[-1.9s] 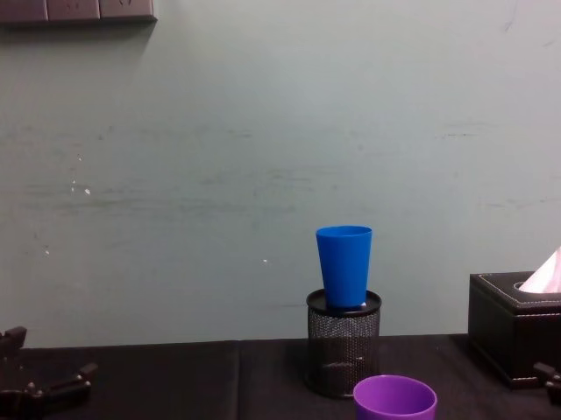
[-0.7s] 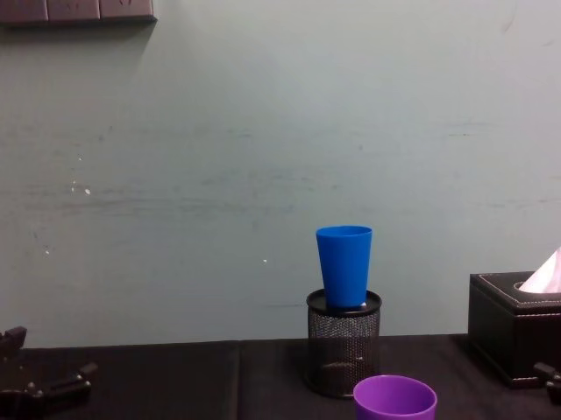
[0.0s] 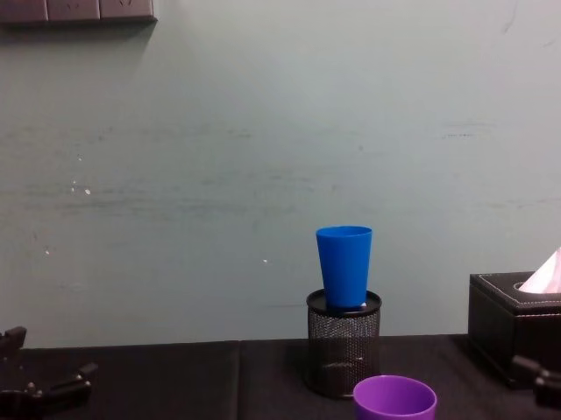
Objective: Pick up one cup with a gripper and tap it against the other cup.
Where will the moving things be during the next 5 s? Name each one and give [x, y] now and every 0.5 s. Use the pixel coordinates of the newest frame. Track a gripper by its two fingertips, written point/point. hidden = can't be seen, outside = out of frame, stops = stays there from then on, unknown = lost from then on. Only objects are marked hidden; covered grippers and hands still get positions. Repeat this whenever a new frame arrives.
purple plastic cup: [394, 404] [394, 404] [394, 404] [391, 403] [388, 402] [386, 401] [384, 401] [382, 366] [381, 332] [375, 297] [368, 278]
robot's right gripper: [515, 369]/outside outside/[493, 391] outside/[446, 405] outside/[409, 393] outside/[399, 381] outside/[396, 383] [361, 418]/[391, 387] [362, 411]/[391, 380] [361, 332]/[390, 310] [352, 264]/[381, 249] [345, 252]/[375, 238]

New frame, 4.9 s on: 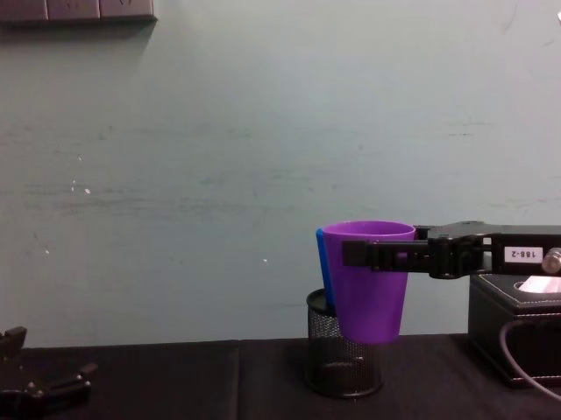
purple plastic cup: [368, 278] [369, 278] [369, 278] [369, 278] [369, 278] [369, 278] [369, 278] [370, 280] [372, 289] [364, 286] [358, 281]
robot's right gripper: [345, 252]/[374, 238] [346, 252]/[375, 238] [346, 252]/[375, 238] [346, 251]/[375, 238] [346, 251]/[375, 238] [346, 252]/[375, 238] [346, 252]/[375, 238] [346, 252]/[375, 238] [350, 264]/[379, 252] [341, 260]/[371, 249] [337, 262]/[366, 253]

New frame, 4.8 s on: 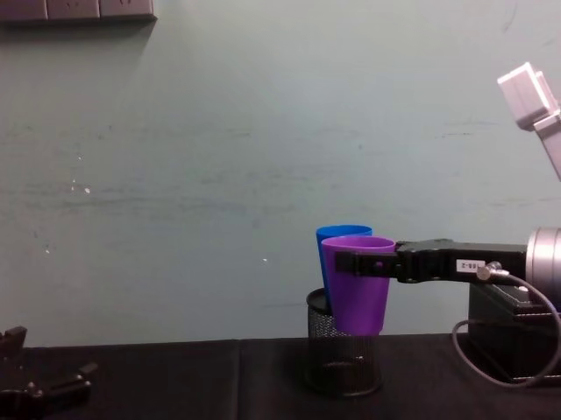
purple plastic cup: [358, 283] [358, 276] [357, 268] [354, 258] [351, 249] stops
robot's right gripper: [337, 261]/[367, 251] [338, 256]/[367, 247] [338, 245]/[367, 238] [334, 232]/[363, 226] [332, 227]/[361, 221] stops

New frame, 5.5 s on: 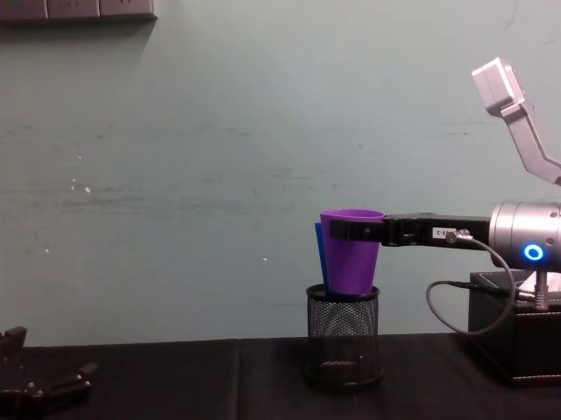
purple plastic cup: [351, 250] [352, 244] [345, 250] [353, 272] [369, 325] [379, 374] [379, 392] [379, 399] [379, 401] [380, 403] [380, 405]
robot's right gripper: [333, 228]/[361, 222] [333, 221]/[362, 216] [324, 226]/[352, 219] [332, 243]/[359, 232] [352, 308]/[375, 286] [359, 365]/[380, 336] [361, 400]/[381, 370] [360, 415]/[381, 384] outside/[381, 393] outside/[383, 389] outside/[386, 388]

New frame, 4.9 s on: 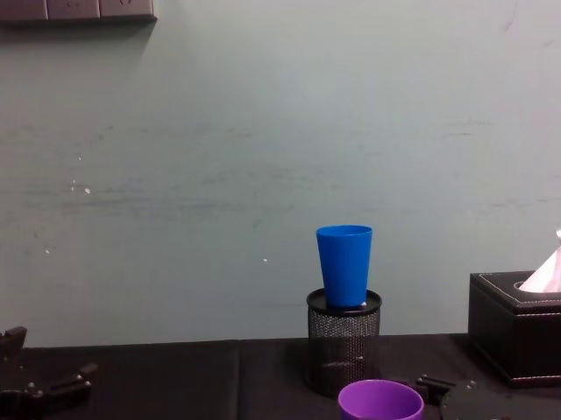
robot's right gripper: outside/[386, 388] outside/[388, 380] [382, 350]/[420, 316] [407, 290]/[458, 269] [444, 303]/[504, 293] [447, 333]/[509, 322] stops

